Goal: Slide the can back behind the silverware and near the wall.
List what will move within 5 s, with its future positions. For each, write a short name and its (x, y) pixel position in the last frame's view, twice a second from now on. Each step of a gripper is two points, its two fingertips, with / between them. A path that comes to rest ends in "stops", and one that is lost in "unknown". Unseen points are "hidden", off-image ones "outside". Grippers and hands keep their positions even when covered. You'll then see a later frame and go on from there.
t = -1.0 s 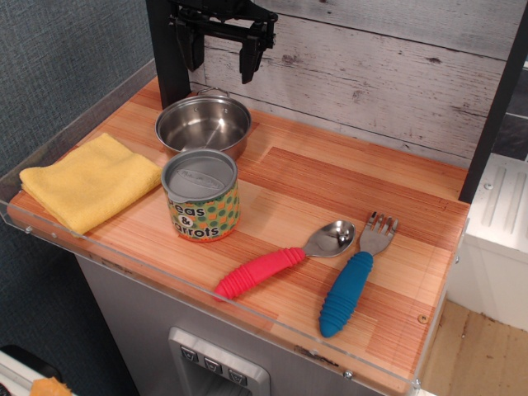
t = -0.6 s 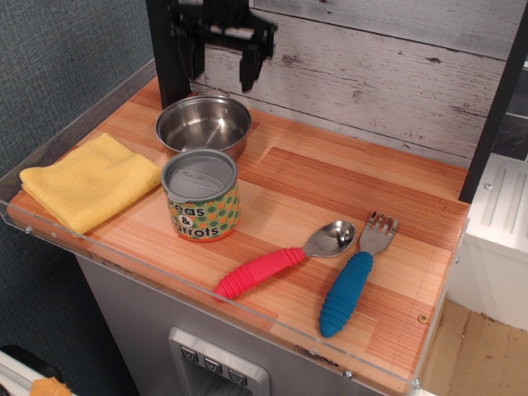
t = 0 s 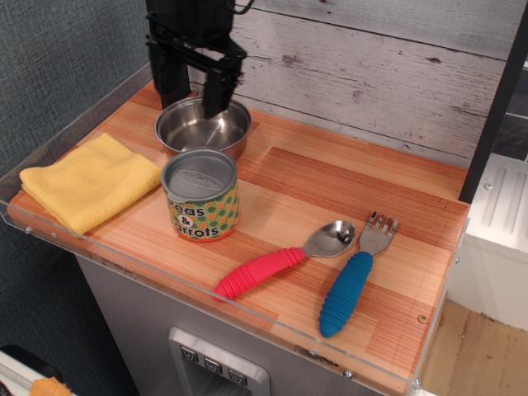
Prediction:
peas and carrots can: (202, 196) (202, 196) (202, 196) (202, 196) (202, 196) (218, 191) (247, 182) (287, 169) (328, 160) (343, 156) (346, 154)
black robot gripper: (166, 92)/(213, 115) (121, 128)/(161, 157) (78, 176)/(111, 212) (102, 192)/(126, 235) (140, 196)/(158, 236) (164, 190)/(183, 230) (194, 177)/(214, 215) (237, 168)/(256, 204) (277, 164)/(297, 202) (285, 148)/(309, 186) (277, 137)/(304, 172)

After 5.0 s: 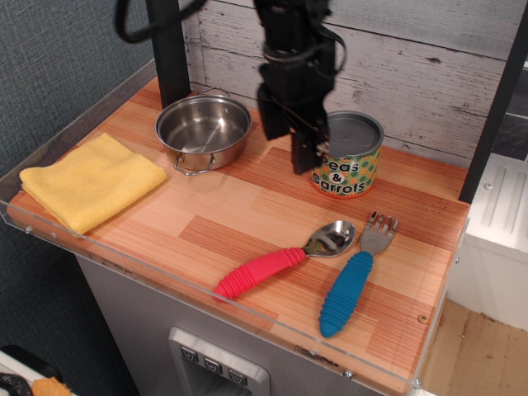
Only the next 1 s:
black robot gripper: (277, 137)/(304, 172) (250, 126)/(289, 159) (218, 118)/(267, 145)

